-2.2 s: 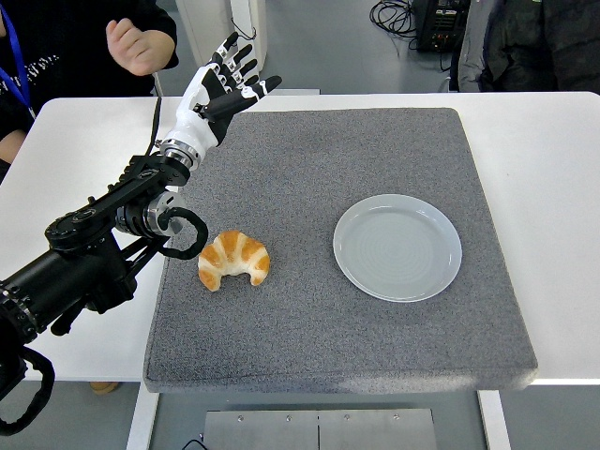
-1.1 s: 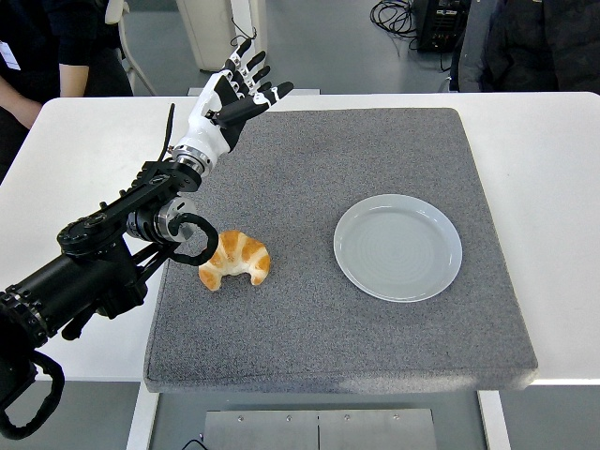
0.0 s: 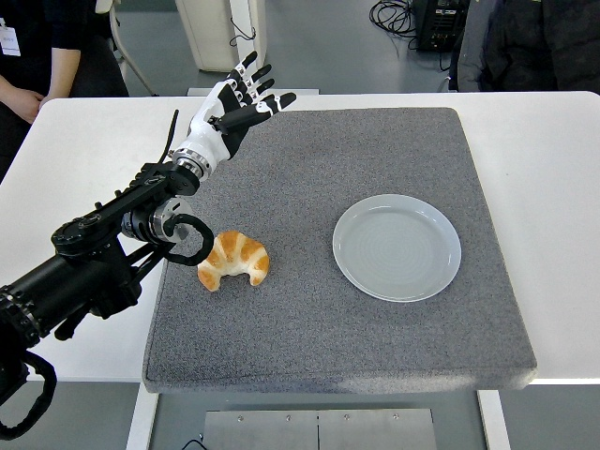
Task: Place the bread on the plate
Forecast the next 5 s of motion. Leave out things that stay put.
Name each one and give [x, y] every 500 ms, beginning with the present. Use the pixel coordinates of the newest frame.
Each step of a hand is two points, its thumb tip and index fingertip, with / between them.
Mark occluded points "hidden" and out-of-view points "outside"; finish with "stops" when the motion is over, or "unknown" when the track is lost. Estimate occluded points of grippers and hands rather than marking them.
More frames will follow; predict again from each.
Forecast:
white and black robot hand: [295, 96]/[256, 53] [263, 86]/[230, 35] [250, 140]/[245, 59] [236, 196]/[259, 100] [212, 227]/[242, 140] [218, 269]/[255, 187] [227, 283]/[263, 207] [228, 280]/[261, 204] [245, 282]/[276, 207] [242, 281]/[272, 207] [244, 279]/[270, 213]

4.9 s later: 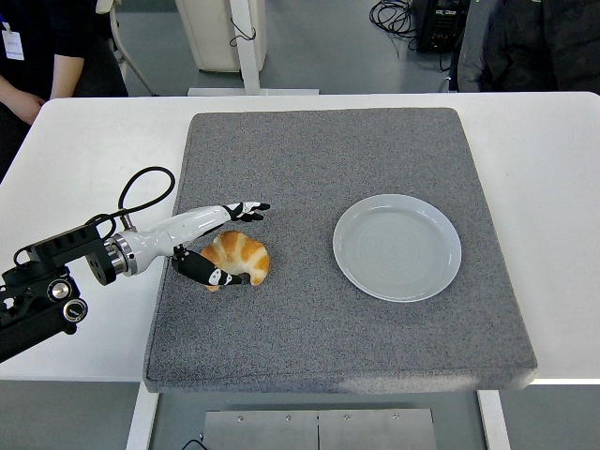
croissant: [233, 258] [233, 260] [230, 232] [211, 170] [214, 110] [268, 99] [367, 142] [413, 196] [388, 234] [376, 242] [371, 237]
white and black robot hand: [243, 279]/[270, 206] [246, 278]/[268, 233] [242, 247]/[262, 217] [224, 187]/[246, 156] [227, 129]/[250, 96] [281, 119]/[306, 88] [377, 162]/[407, 135] [421, 214]/[453, 191] [396, 250]/[426, 231] [385, 258]/[412, 239] [380, 252]/[407, 233]

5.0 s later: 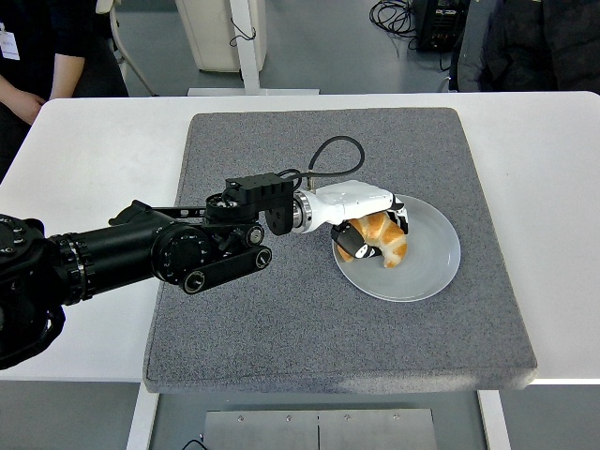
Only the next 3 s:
white and black robot hand: [380, 252]/[407, 233] [387, 247]/[417, 214] [384, 253]/[425, 191] [406, 168]/[424, 89] [381, 122]/[366, 43] [337, 104]/[304, 34] [306, 98]/[265, 36]

